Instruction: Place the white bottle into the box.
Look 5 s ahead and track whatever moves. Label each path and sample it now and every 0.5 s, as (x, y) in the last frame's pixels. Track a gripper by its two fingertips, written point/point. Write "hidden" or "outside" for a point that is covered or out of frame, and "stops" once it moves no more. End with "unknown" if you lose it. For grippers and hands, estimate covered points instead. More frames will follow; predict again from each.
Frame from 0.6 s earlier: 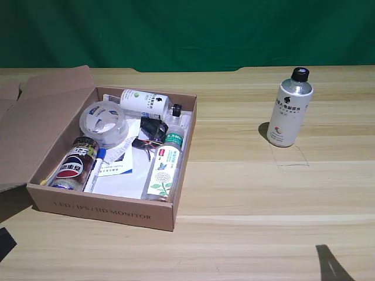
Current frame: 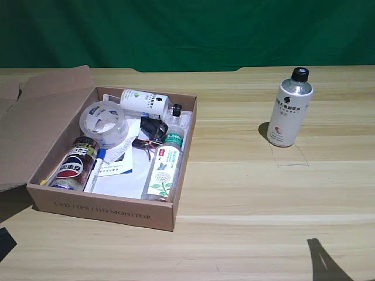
white bottle with black cap: (290, 109) (290, 109) (290, 109) (290, 109) (290, 109) (290, 109) (289, 109) (297, 106) (280, 93) (256, 77) (200, 95)
gripper: outside (349, 163)/outside (321, 106)/(364, 101) (280, 105)/(317, 100) (275, 112)/(309, 109) (272, 111)/(305, 108) (272, 115)/(303, 113) (285, 111)/(316, 111) (282, 111)/(308, 112) (271, 100)/(294, 98) (156, 94)/(177, 86)

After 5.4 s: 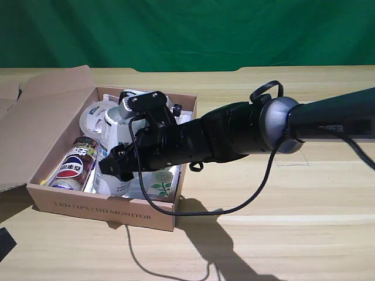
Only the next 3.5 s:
white bottle with black cap: (118, 149) (119, 154) (100, 163) (103, 163) stops
gripper: (104, 166)/(127, 155) (103, 177)/(130, 165) (115, 107)/(145, 99) outside outside outside outside outside

